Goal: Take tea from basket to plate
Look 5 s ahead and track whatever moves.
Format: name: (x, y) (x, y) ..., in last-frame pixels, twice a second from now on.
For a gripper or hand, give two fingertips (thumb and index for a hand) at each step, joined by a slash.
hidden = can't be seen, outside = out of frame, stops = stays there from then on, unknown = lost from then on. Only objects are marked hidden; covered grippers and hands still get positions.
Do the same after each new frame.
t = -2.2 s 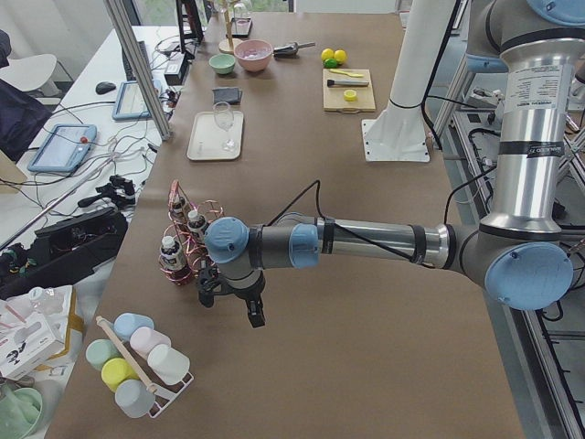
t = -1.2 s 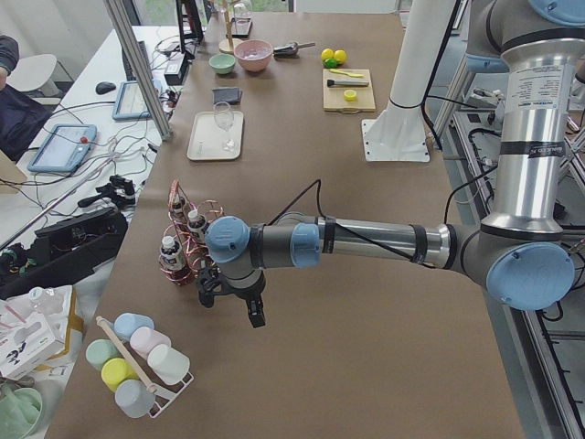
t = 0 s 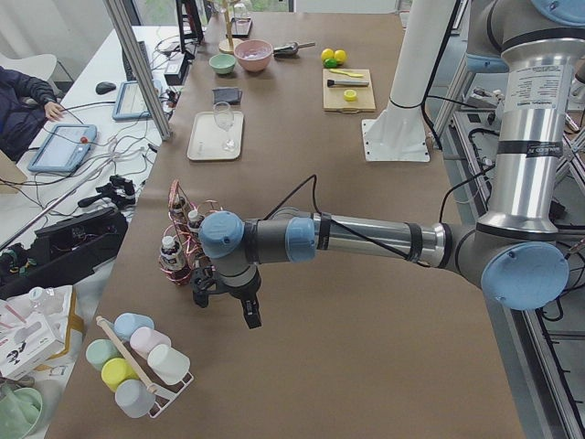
person's hand: (62, 109)/(63, 115) (62, 109)/(63, 115) (60, 109)/(61, 116) (56, 111)/(55, 117) (51, 112)/(49, 119) (51, 112)/(48, 118) (51, 112)/(48, 118) (51, 112)/(48, 118) (51, 112)/(48, 118) outside outside
robot's left gripper: (256, 320)/(250, 288) (237, 289)/(223, 260) (208, 256)/(188, 231) (172, 227)/(150, 208) (170, 212)/(143, 200) (174, 206)/(145, 198) (177, 207)/(147, 201) (180, 202)/(149, 200) (183, 198)/(155, 196) (179, 197)/(168, 196) (181, 188)/(173, 188)

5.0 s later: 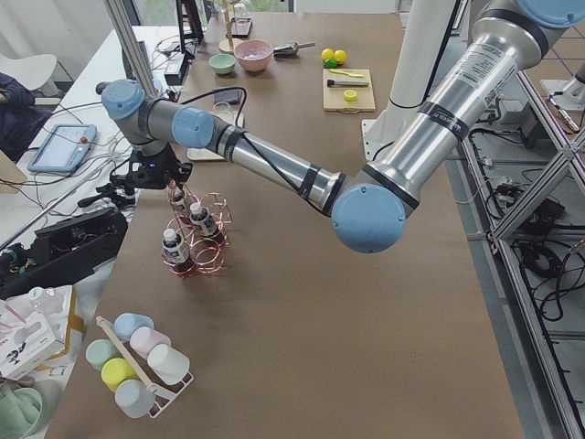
copper wire basket: (197, 227) (205, 208) (217, 189) (258, 171) (280, 159) (300, 147) (305, 140) (309, 133) (308, 128) (308, 123) (311, 123)
tea bottle with white cap: (181, 205) (190, 184) (202, 163) (245, 148) (265, 136) (284, 125) (289, 120) (293, 115) (296, 110) (299, 104) (303, 105)
tea bottle with white cap: (177, 252) (187, 232) (200, 212) (241, 192) (261, 179) (280, 166) (288, 159) (294, 151) (293, 143) (293, 135) (295, 134)
tea bottle with white cap: (206, 224) (216, 205) (229, 186) (270, 169) (291, 155) (309, 142) (314, 136) (317, 130) (318, 125) (319, 121) (322, 120)
robot's left gripper: (181, 188)/(173, 188) (182, 170)/(173, 170) (209, 138)/(201, 136) (248, 115)/(240, 114) (280, 102)/(273, 100) (295, 90)/(288, 89) (302, 88)/(296, 87) (305, 84)/(299, 83) (311, 80)/(305, 79) (316, 74)/(310, 73) (316, 74)/(311, 72)

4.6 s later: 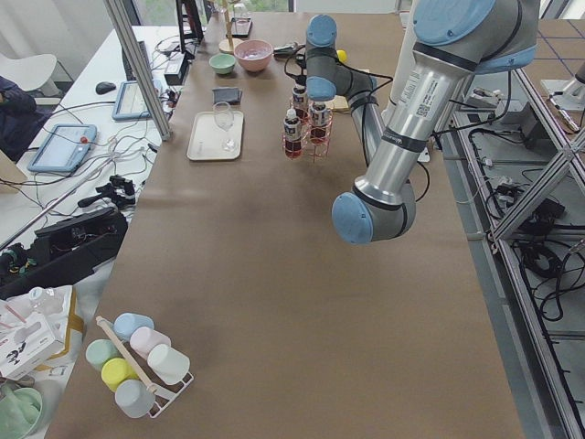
tea bottle with white cap: (300, 103) (304, 106) (309, 108) (311, 110) (309, 110) stops
robot's right gripper: outside outside outside outside outside (276, 4)/outside (272, 9)/outside (274, 23)/(276, 15) (276, 40)/(283, 33) (280, 56)/(293, 49) (286, 78)/(300, 69)

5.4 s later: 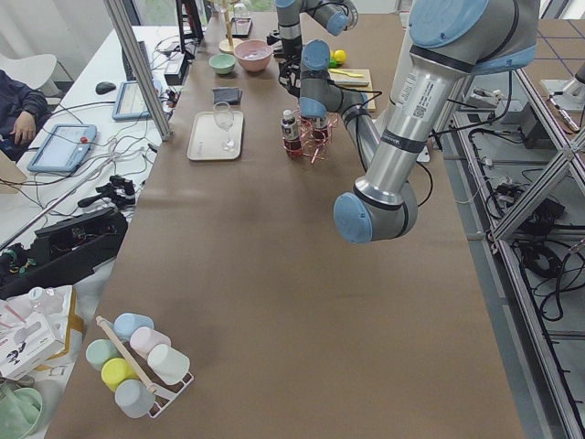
copper wire basket: (309, 125) (309, 125) (309, 125) (309, 125) (308, 125) (308, 125) (307, 125) (306, 125) (302, 124) (297, 123) (291, 128)
tea bottle with white cap: (305, 111) (305, 111) (305, 111) hidden hidden hidden hidden (280, 66) (262, 75) (238, 88) (225, 96)
tea bottle with white cap: (292, 134) (292, 134) (291, 134) (291, 134) (291, 134) (291, 135) (290, 135) (290, 135) (286, 134) (280, 133) (273, 138)
tea bottle with white cap: (319, 122) (319, 122) (319, 122) (319, 122) (319, 122) (319, 123) (318, 123) (317, 123) (313, 122) (309, 120) (304, 126)
robot's left gripper: (310, 81)/(304, 79) (309, 81)/(304, 79) (308, 81)/(303, 78) (308, 81)/(302, 79) (308, 81)/(303, 78) (308, 81)/(303, 79) (308, 81)/(303, 79) (307, 80)/(302, 77) (305, 76)/(299, 73) (299, 71)/(294, 68) (293, 81)/(287, 78)
robot's right gripper: (290, 86)/(303, 76) (294, 90)/(305, 81) (298, 93)/(307, 86) (302, 92)/(307, 88) (307, 83)/(311, 79) (308, 73)/(312, 68) (299, 60)/(303, 55) (283, 48)/(286, 43) (259, 55)/(262, 50) (231, 72)/(235, 67) (220, 80)/(224, 76)

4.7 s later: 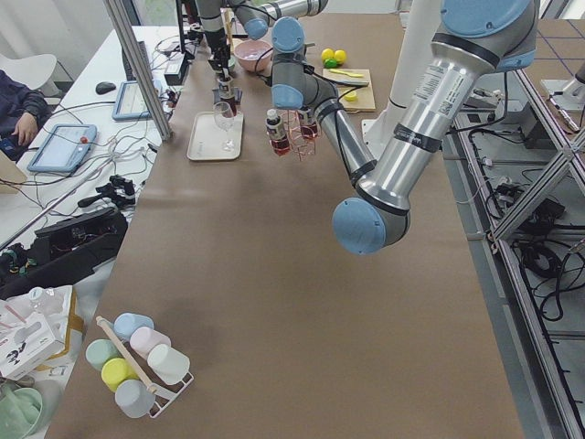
copper wire basket: (294, 123) (289, 133) (282, 144) (271, 155) (260, 166) (248, 181) (237, 199) (227, 215) (220, 224) (213, 234) (208, 240)
tea bottle with white cap: (227, 94) (223, 98) (219, 102) hidden hidden hidden hidden (218, 102) stops
tea bottle with white cap: (277, 133) (271, 143) (264, 153) (250, 162) (237, 172) (223, 189) (209, 209) (197, 228) (191, 242) (185, 255) (181, 263)
tea bottle with white cap: (307, 120) (302, 130) (297, 141) (286, 153) (275, 165) (262, 181) (248, 198) (236, 214) (229, 223) (222, 232) (218, 238)
robot's left gripper: (297, 73)/(291, 70) (290, 86)/(284, 84) (287, 90)/(281, 86) (279, 98)/(274, 94) (256, 119)/(251, 115) (238, 134)/(232, 130) (223, 148)/(218, 143) (210, 171)/(204, 167) (205, 184)/(197, 180) (196, 195)/(188, 193) (186, 204)/(178, 202)
robot's right gripper: (224, 77)/(228, 72) (218, 82)/(221, 78) (216, 86)/(219, 82) (216, 89)/(219, 84) (216, 90)/(220, 84) (213, 87)/(221, 76) (221, 76)/(230, 65) (235, 53)/(242, 42) (261, 27)/(265, 17) (277, 1)/outside outside

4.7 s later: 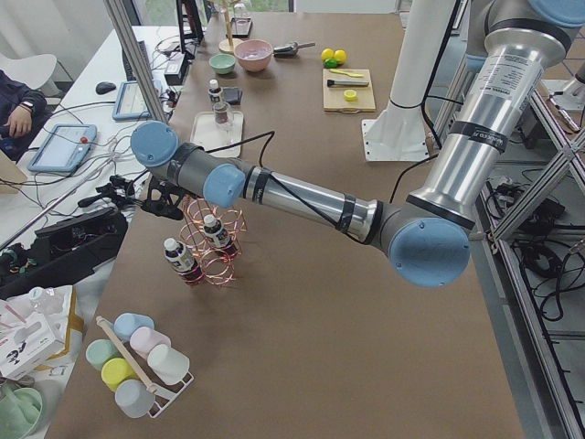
robot's left gripper: (192, 199)/(184, 196) (183, 207)/(175, 205) (182, 211)/(174, 210) (182, 213)/(174, 211) (184, 213)/(172, 210) (193, 215)/(161, 206) (200, 228)/(169, 216) (223, 246)/(197, 225) (239, 273)/(221, 245) (240, 308)/(233, 276) (268, 345)/(263, 310)

